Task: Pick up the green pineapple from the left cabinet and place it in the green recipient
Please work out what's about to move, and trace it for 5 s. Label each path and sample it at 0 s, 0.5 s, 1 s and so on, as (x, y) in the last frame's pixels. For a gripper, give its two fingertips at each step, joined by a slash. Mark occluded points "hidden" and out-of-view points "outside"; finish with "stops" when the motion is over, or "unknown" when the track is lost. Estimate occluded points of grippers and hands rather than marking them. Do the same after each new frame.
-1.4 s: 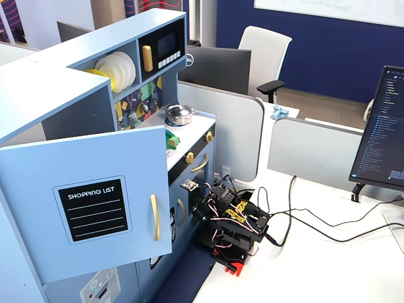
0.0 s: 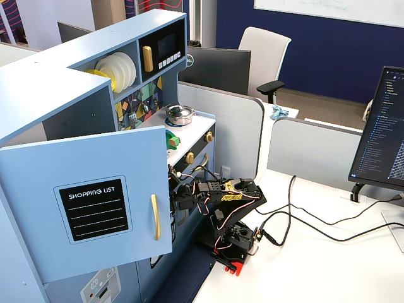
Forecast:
green toy pineapple: hidden hidden hidden hidden hidden hidden hidden hidden (147, 130) (136, 127) hidden
black robot gripper: (150, 208)/(151, 201) (137, 211)/(139, 197) (123, 214)/(126, 200) (112, 217)/(115, 203) (103, 218)/(105, 207) (99, 218)/(101, 210) (116, 204)/(118, 196) (153, 183)/(156, 175) (147, 150)/(153, 144) (134, 133)/(141, 128) (126, 138)/(137, 131)

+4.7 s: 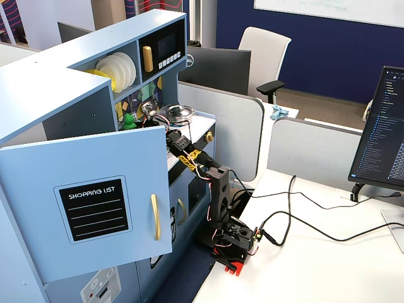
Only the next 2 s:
black robot gripper: (126, 130)/(134, 126) (126, 143)/(138, 134) (146, 146)/(155, 138) (168, 184)/(171, 178) (191, 222)/(187, 218)

